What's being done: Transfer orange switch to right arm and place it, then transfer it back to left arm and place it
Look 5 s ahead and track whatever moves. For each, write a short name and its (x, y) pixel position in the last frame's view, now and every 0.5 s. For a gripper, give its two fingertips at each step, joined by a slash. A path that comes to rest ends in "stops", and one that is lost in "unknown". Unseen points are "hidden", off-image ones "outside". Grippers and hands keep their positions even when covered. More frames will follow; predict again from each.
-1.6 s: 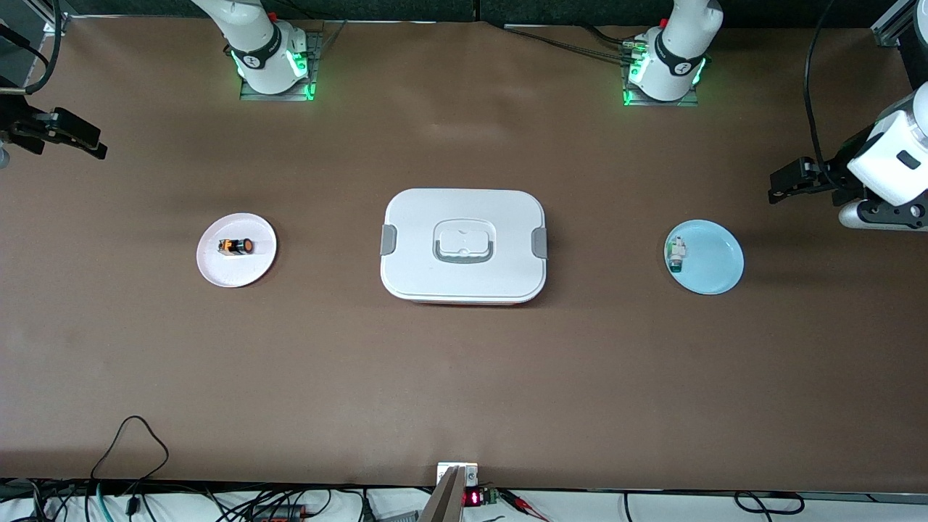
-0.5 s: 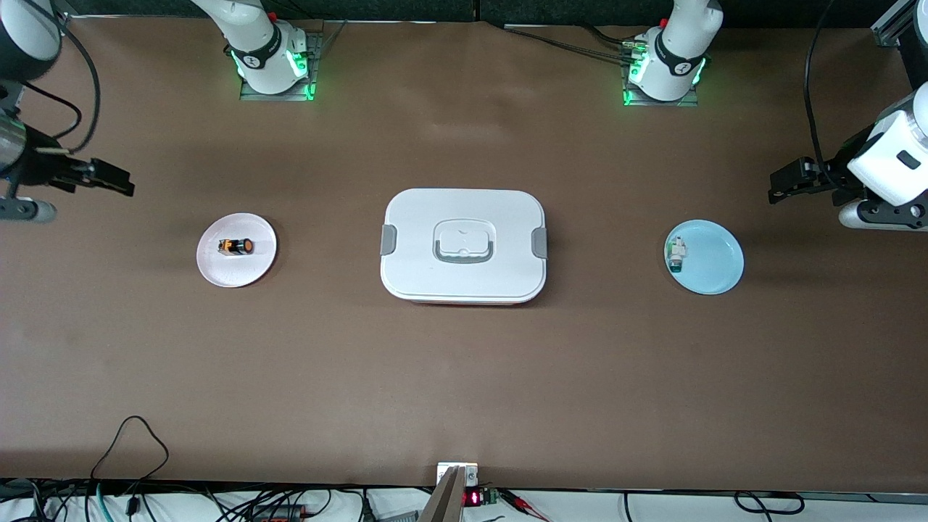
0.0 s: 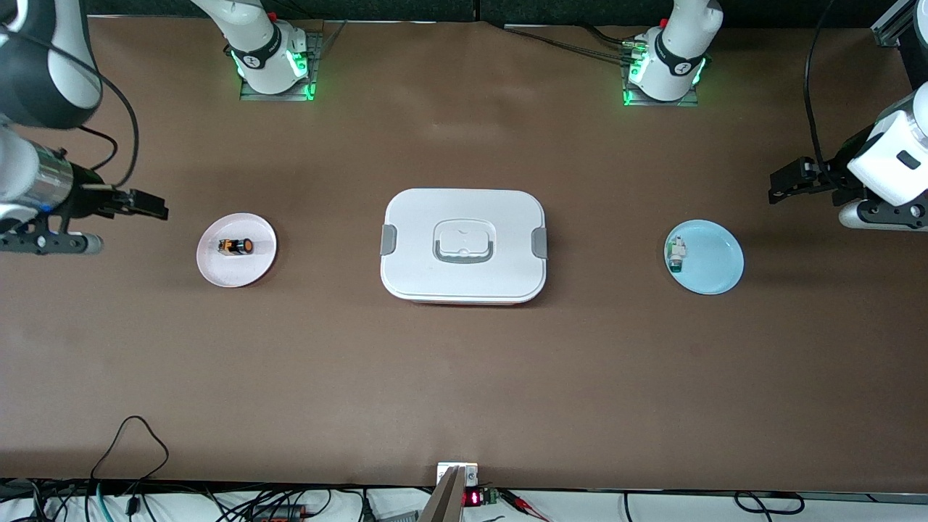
orange and black switch: (236, 246) (236, 246) (236, 246) (236, 246) (236, 246) (236, 246) (235, 248) (231, 250) (218, 258) (228, 261) (306, 241)
robot's right gripper: (114, 212)/(163, 214) (146, 240)/(190, 242) (177, 246)/(218, 248) (197, 247)/(235, 247) (208, 247)/(245, 244) (216, 248)/(251, 244) (222, 248)/(249, 245) (217, 255)/(246, 250) (196, 268)/(229, 260) (213, 275)/(250, 258) (302, 260)/(329, 226)

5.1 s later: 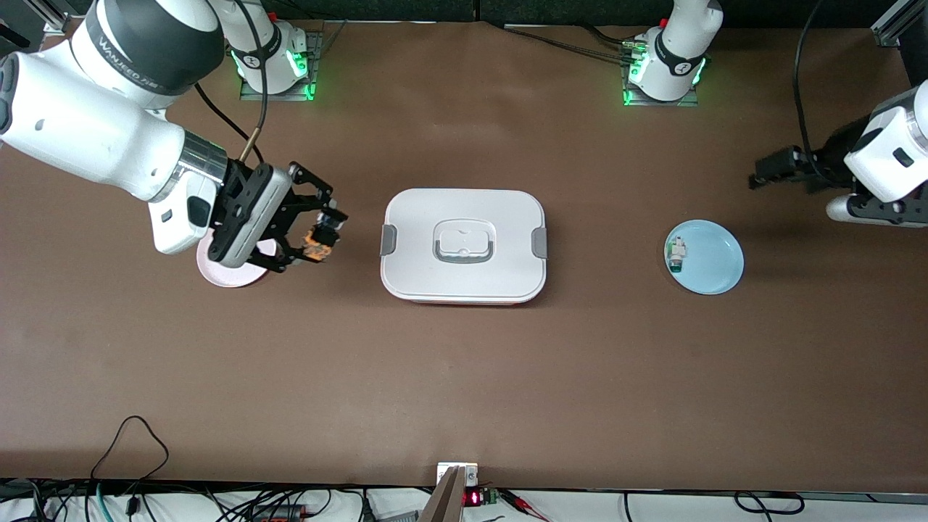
orange and black switch: (322, 236) (348, 244) (413, 231) (482, 213) (499, 212) stops
robot's left gripper: (753, 185)/(805, 189) (683, 160)/(710, 167) (626, 188)/(636, 186) (560, 213)/(565, 206) (535, 229)/(542, 228) (506, 224)/(517, 225) (497, 225)/(505, 224) (491, 225)/(497, 224) (491, 226)/(496, 225) stops
robot's right gripper: (316, 259)/(340, 221) (361, 263)/(370, 216) (412, 266)/(415, 218) (506, 237)/(511, 190) (507, 239)/(513, 192) (508, 238)/(514, 192) (509, 238)/(514, 192) (508, 239)/(514, 193) (507, 240)/(513, 193) (501, 247)/(509, 186) (456, 276)/(468, 216)

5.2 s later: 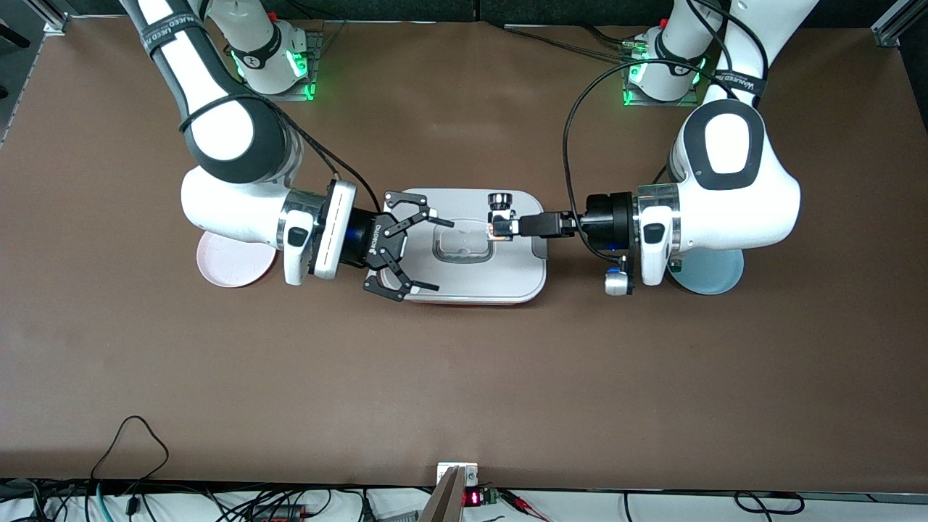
orange and black switch: (499, 216) (554, 210) (628, 212) hidden (724, 254) (719, 257) stops
robot's left gripper: (493, 228)/(498, 229) (530, 208)/(538, 217) (620, 207)/(626, 221) (694, 219)/(697, 235) (717, 245)/(717, 260) (715, 252)/(716, 265) (707, 254)/(707, 268) (704, 250)/(705, 270) (711, 236)/(717, 274) (727, 224)/(750, 261) (743, 213)/(787, 234)
robot's right gripper: (438, 286)/(452, 228) (382, 302)/(401, 253) (341, 301)/(366, 263) (312, 278)/(344, 256) (270, 220)/(317, 214) (156, 197)/(213, 201) (86, 214)/(142, 225) (59, 216)/(113, 228) (68, 211)/(122, 218) (72, 215)/(125, 221) (68, 207)/(122, 212)

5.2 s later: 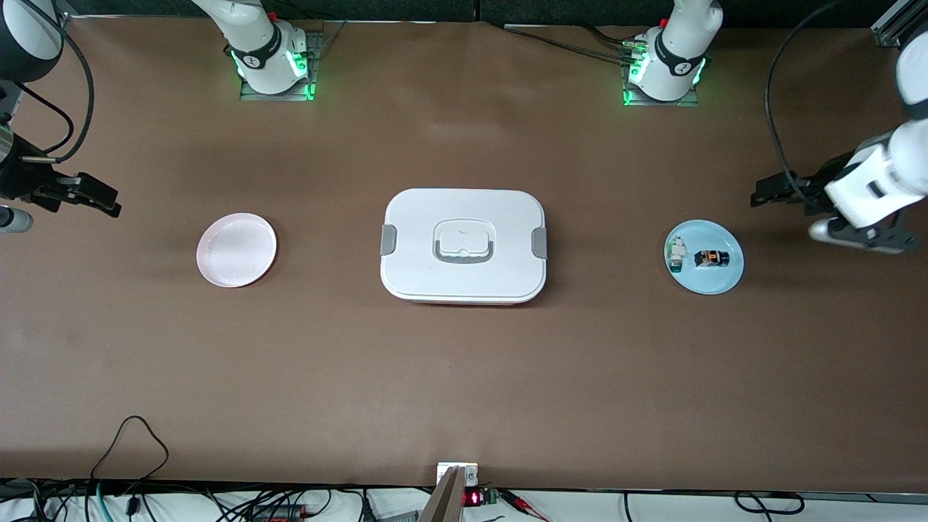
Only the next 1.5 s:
robot's left gripper: (752, 203)/(801, 213) (761, 165)/(817, 164) (753, 159)/(811, 158) (744, 166)/(803, 170)
robot's right gripper: (60, 207)/(116, 212) (56, 200)/(112, 205) (51, 194)/(108, 199) (45, 190)/(103, 196)

